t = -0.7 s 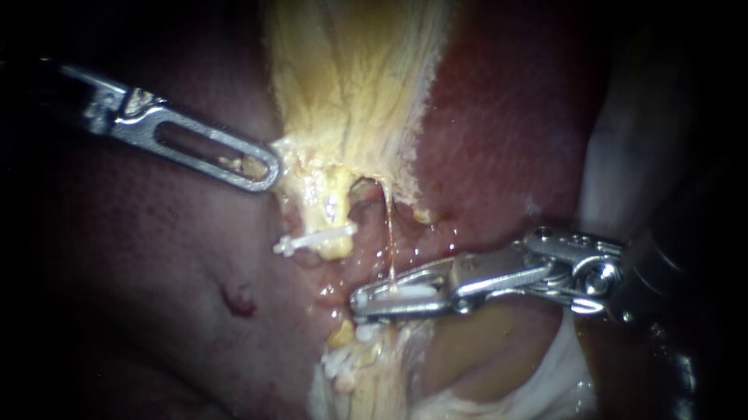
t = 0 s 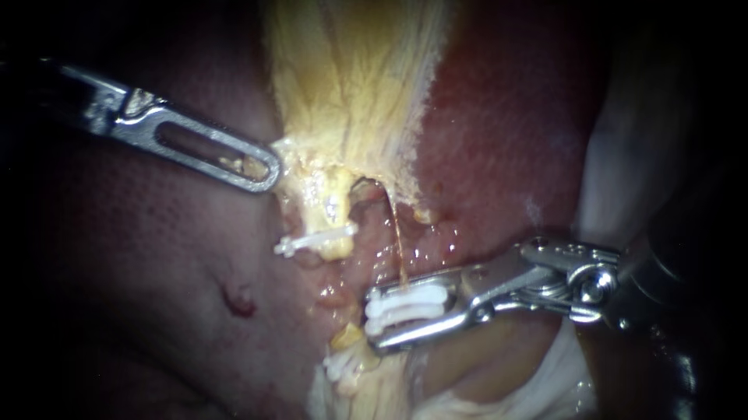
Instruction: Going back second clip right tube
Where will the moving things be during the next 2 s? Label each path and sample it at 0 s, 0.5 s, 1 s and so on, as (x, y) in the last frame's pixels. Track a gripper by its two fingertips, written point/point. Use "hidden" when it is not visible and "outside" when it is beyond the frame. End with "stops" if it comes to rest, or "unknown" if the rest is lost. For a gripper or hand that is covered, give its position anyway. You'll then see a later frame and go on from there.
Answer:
white surgical clip: (406, 301) (390, 279) (393, 279) stops
left gripper: (278, 176)/(275, 180) (278, 176)/(275, 180) (296, 186)/(293, 189) (314, 195)/(311, 199) (325, 201)/(321, 204)
right gripper: (369, 294)/(373, 345) (368, 250)/(365, 308) (404, 232)/(403, 295) (439, 214)/(442, 283) (460, 203)/(465, 275)

